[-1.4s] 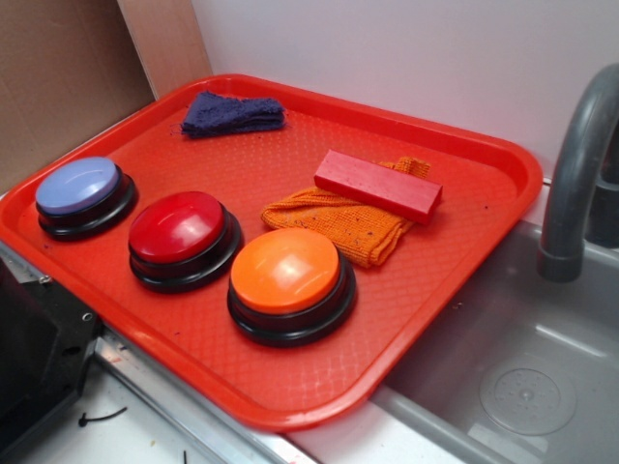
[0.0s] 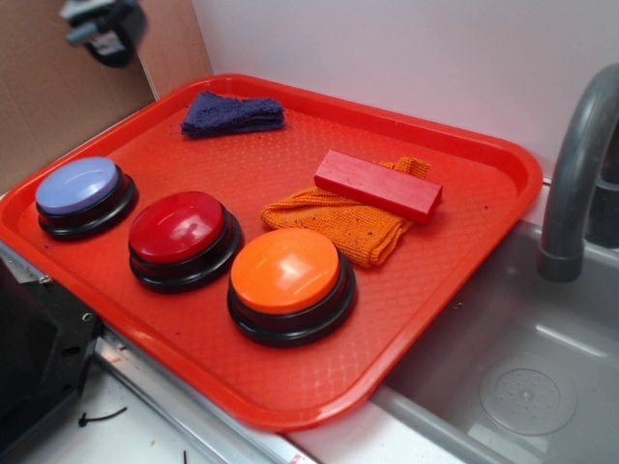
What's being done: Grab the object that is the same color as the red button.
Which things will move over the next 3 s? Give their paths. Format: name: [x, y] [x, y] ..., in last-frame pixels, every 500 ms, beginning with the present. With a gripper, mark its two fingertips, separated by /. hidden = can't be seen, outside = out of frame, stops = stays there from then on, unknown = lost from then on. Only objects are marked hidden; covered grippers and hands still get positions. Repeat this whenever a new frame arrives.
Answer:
red rectangular block: [378, 187] [378, 187] [378, 187] [378, 187] [378, 187] [348, 118] [330, 77]
robot's right gripper: outside/[148, 39] [299, 55]/[259, 104] [359, 119]/[315, 163] [377, 167]/[332, 210] [375, 172]/[343, 204] [349, 143]/[326, 176] [251, 30]/[255, 47]

